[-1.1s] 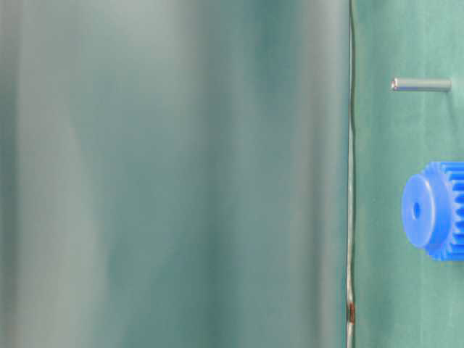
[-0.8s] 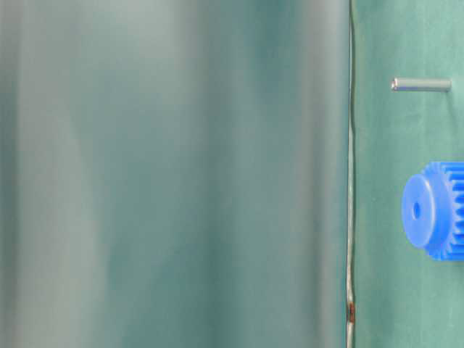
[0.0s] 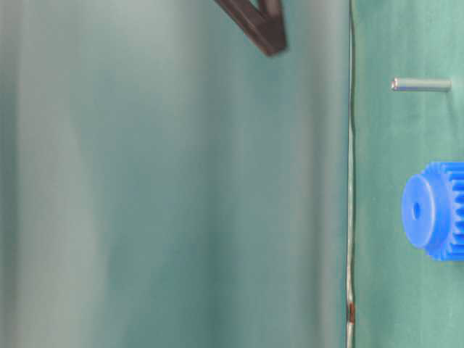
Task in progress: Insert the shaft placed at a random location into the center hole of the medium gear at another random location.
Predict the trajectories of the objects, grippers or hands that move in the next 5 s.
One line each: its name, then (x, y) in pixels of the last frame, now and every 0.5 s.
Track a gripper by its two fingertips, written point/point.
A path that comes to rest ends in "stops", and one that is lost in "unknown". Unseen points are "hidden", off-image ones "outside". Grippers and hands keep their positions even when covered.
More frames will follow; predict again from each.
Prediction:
silver metal shaft: (421, 85) (421, 85) (421, 85) (414, 85) (408, 86) (381, 97) (354, 110) (356, 188) (365, 215) (387, 214) (370, 216)
black robot gripper: (280, 51)/(271, 53) (378, 89)/(357, 84) (405, 92)/(382, 86) (394, 92)/(380, 88) (382, 92)/(376, 89) (356, 105)/(352, 102) (330, 118)/(327, 115) (329, 197)/(327, 193) (337, 225)/(335, 219) (360, 226)/(357, 220) (342, 227)/(339, 221)

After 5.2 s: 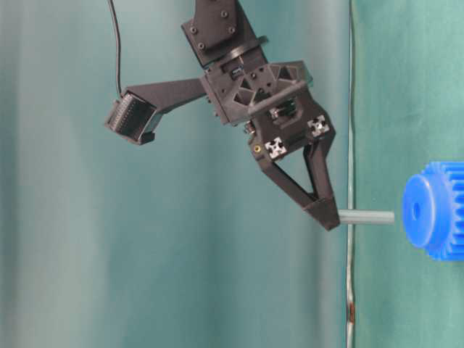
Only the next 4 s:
silver metal shaft: (362, 217) (399, 211) (408, 211) (437, 210) stops
black robot gripper: (334, 227)/(331, 221) (372, 222)/(369, 216) (381, 222)/(378, 216) (410, 221)/(407, 215) (413, 221)/(409, 215) (416, 222)/(402, 212) (401, 234)/(379, 216) (314, 226)/(292, 207) (279, 162)/(266, 150)

